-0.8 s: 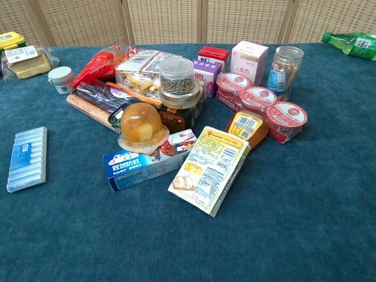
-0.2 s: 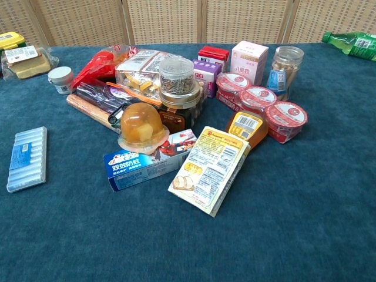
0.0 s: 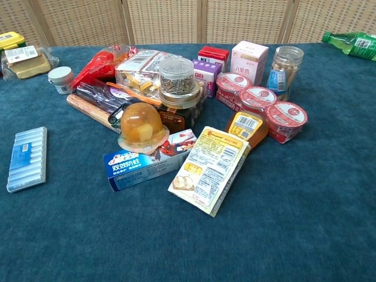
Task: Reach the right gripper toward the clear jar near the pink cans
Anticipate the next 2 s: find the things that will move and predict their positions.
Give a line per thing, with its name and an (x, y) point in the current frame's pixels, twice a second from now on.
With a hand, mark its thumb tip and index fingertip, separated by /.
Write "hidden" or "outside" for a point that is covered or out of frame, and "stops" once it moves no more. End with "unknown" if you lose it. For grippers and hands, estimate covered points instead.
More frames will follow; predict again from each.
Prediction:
five-fingered robot hand: outside (321, 80)/(323, 15) (300, 77)/(305, 26) (287, 77)/(294, 32) (285, 71)/(295, 43)

